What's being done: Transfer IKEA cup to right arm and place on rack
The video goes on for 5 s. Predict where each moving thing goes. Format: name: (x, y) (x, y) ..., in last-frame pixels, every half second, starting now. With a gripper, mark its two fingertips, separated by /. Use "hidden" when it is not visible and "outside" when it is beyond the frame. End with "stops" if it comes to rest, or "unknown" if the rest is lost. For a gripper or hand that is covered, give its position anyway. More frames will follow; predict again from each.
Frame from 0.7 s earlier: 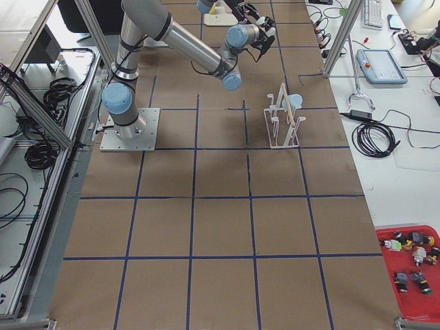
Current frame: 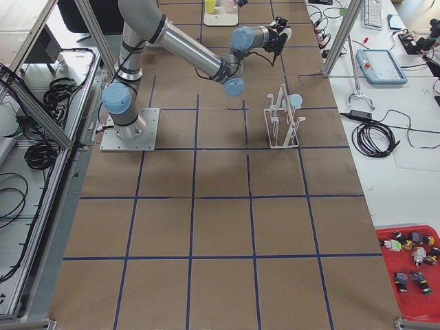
white cup: (285, 34) (296, 48) (305, 63) (309, 79) (309, 103) (309, 106) (309, 110) (308, 112) (306, 114) (304, 117) (303, 120)
robot's left gripper: (247, 5)/(243, 7) outside outside outside outside outside outside outside stops
robot's right gripper: (289, 28)/(283, 42) (299, 43)/(297, 58) (311, 55)/(313, 70) (315, 76)/(317, 89) (314, 93)/(317, 104) (313, 99)/(316, 111) (314, 102)/(317, 113) (314, 103)/(316, 114) (312, 105)/(315, 116) (310, 108)/(312, 119) (309, 105)/(312, 121)

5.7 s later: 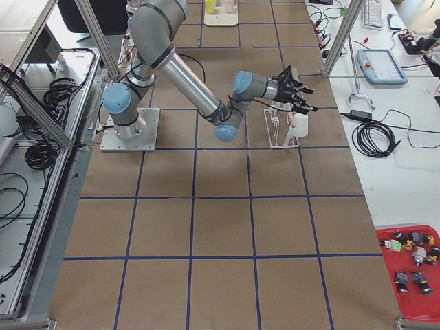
robot's right gripper: (314, 94)/(318, 110) (313, 85)/(317, 102) (302, 79)/(305, 97) (285, 69)/(287, 88) (263, 54)/(266, 71) (243, 45)/(246, 61) (228, 43)/(230, 57) stops

